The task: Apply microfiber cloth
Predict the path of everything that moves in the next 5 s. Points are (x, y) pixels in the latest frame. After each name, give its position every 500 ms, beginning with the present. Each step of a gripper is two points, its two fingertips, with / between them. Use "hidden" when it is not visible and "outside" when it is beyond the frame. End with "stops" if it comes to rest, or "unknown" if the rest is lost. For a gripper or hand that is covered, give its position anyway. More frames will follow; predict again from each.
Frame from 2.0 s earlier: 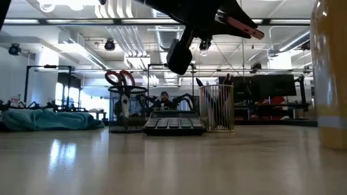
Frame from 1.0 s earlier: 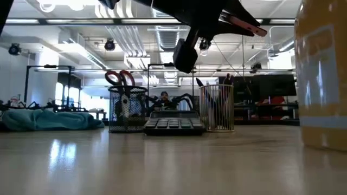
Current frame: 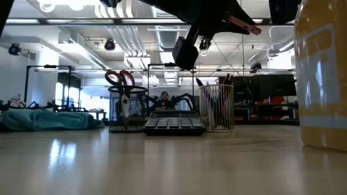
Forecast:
smartphone in pink case: (239, 22) (237, 21) (237, 21) (236, 25) (236, 26) (236, 19) (234, 20) (229, 13) (224, 5) (211, 4) (196, 5)
orange spray bottle: (342, 48) (342, 48) (342, 48) (339, 48) (338, 48) (329, 48) (318, 48) (307, 48) (296, 49) (292, 49) (291, 50)
left gripper: (255, 24)/(249, 34) (254, 23)/(248, 33) (254, 23)/(248, 33) (255, 27)/(249, 37) (256, 28)/(249, 38) (255, 21)/(249, 30) (251, 22)/(245, 32) (246, 14)/(240, 24) (241, 6)/(236, 16) (227, 4)/(223, 13) (211, 3)/(209, 12)

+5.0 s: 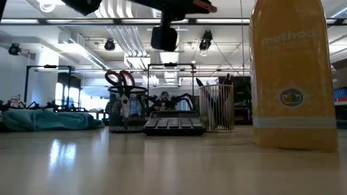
smartphone in pink case: (196, 5) (184, 14) (172, 23) (161, 28) (150, 36) (140, 38) (110, 41) (85, 45) (74, 67) (67, 102) (71, 110)
orange spray bottle: (291, 50) (291, 50) (291, 50) (294, 49) (307, 46) (298, 65) (295, 77) stops
left gripper: (211, 3)/(209, 12) (201, 9)/(199, 19) (191, 15)/(190, 26) (183, 17)/(181, 28) (173, 24)/(174, 34) (163, 16)/(166, 29) (129, 10)/(134, 23) (101, 18)/(106, 29) (95, 48)/(91, 60) (97, 89)/(83, 102) (95, 110)/(82, 120)
right gripper: outside outside outside outside outside (278, 12)/(273, 18) (279, 18)/(273, 26) (279, 11)/(274, 19) (268, 10)/(266, 12) (254, 12)/(252, 10) (253, 15)/(249, 13)

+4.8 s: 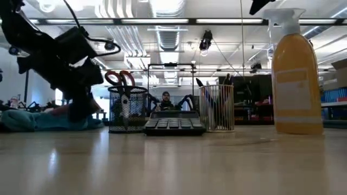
smartphone in pink case: (72, 109) (70, 112) (49, 103) (33, 108) (27, 120) (27, 131) (35, 134) (35, 133) (53, 134) (101, 135) (111, 135)
teal microfiber cloth: (50, 121) (46, 123) (41, 129) (38, 131) (37, 133) (37, 134) (37, 134) (37, 134) (45, 136) (71, 140) (77, 140)
left gripper: (95, 107)/(80, 119) (96, 114)/(86, 123) (90, 98)/(81, 106) (66, 113)/(57, 125) (30, 119)/(26, 128) (2, 122)/(0, 126) (9, 130)/(0, 131) (0, 124)/(0, 126) (4, 125)/(0, 128) (61, 124)/(48, 128) (35, 121)/(22, 125)
right gripper: (253, 15)/(249, 13) (253, 15)/(249, 13) (237, 24)/(233, 22) (219, 43)/(215, 42) (207, 66)/(201, 65) (200, 85)/(192, 83) (202, 84)/(196, 81) (198, 83)/(192, 80) (191, 87)/(185, 84) (177, 128)/(169, 121) (174, 132)/(164, 122)

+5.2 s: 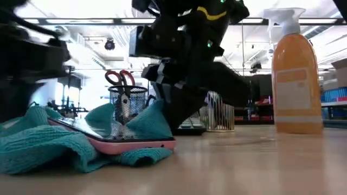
smartphone in pink case: (112, 135) (122, 138) (41, 148) (41, 140) (44, 138) (46, 138) (46, 138) (43, 139) stops
teal microfiber cloth: (78, 140) (95, 133) (83, 139) (69, 136) (60, 133) (58, 132) (59, 132) (57, 135) stops
left gripper: (16, 119)/(3, 123) (28, 123)/(15, 130) (54, 122)/(42, 126) (60, 117)/(51, 121) (56, 105)/(49, 108) (67, 84)/(61, 87) (79, 96)/(71, 101) (67, 115)/(56, 122) (65, 119)/(53, 126) stops
right gripper: (173, 129)/(164, 119) (153, 94)/(143, 80) (109, 119)/(97, 110) (92, 116)/(79, 108) (74, 115)/(64, 109) (62, 100)/(56, 95) (101, 95)/(95, 91) (128, 86)/(123, 81) (122, 79)/(116, 72) (112, 70)/(104, 63) (110, 69)/(102, 61)

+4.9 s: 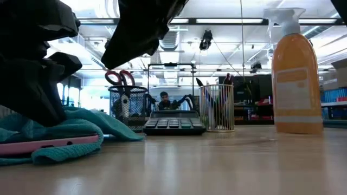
smartphone in pink case: (43, 139) (43, 139) (44, 139) (45, 138) (48, 138) (51, 137) (49, 138) (46, 139) (55, 139) (59, 142) (51, 147)
teal microfiber cloth: (57, 136) (57, 136) (57, 133) (56, 133) (55, 131) (53, 130) (50, 135) (48, 135) (55, 136) (65, 137) (69, 140)
left gripper: (66, 119)/(54, 126) (66, 119)/(54, 126) (40, 72)/(32, 76) outside outside outside (37, 106)/(24, 117) (28, 111)/(12, 123) (22, 120)/(9, 127) (30, 127)/(17, 132) (44, 130)/(31, 134)
right gripper: (110, 69)/(101, 61) (110, 69)/(102, 61) (107, 68)/(100, 60) (123, 94)/(117, 88) (110, 97)/(102, 91) (96, 101)/(87, 94) (80, 118)/(68, 110) (61, 119)/(50, 113) (58, 119)/(46, 112) (72, 120)/(59, 110) (76, 123)/(61, 107)

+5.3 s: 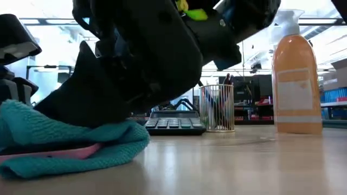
smartphone in pink case: (45, 148) (46, 152) (57, 147) (69, 142) (82, 139) (96, 138) (94, 137) (77, 134) (75, 138) (68, 141) (63, 141)
teal microfiber cloth: (62, 141) (68, 146) (72, 142) (76, 138) (81, 136) (86, 135) (90, 134) (90, 135) (88, 133) (74, 140) (68, 140)
left gripper: (41, 130)/(28, 134) (44, 129)/(31, 134) (48, 129)/(34, 134) (52, 128)/(37, 135) (54, 128)/(39, 135) (55, 128)/(40, 136) (55, 128)/(40, 135) (56, 127)/(42, 134) (69, 106)/(60, 111) (82, 117)/(70, 124) (68, 122)/(56, 127)
right gripper: (46, 125)/(31, 110) (68, 131)/(48, 113) (82, 131)/(65, 117) (95, 130)/(82, 120) (109, 129)/(98, 122) (124, 128)/(113, 122) (141, 125)/(131, 118) (157, 119)/(146, 108) (116, 99)/(106, 91) (65, 127)/(51, 118) (28, 131)/(12, 122)

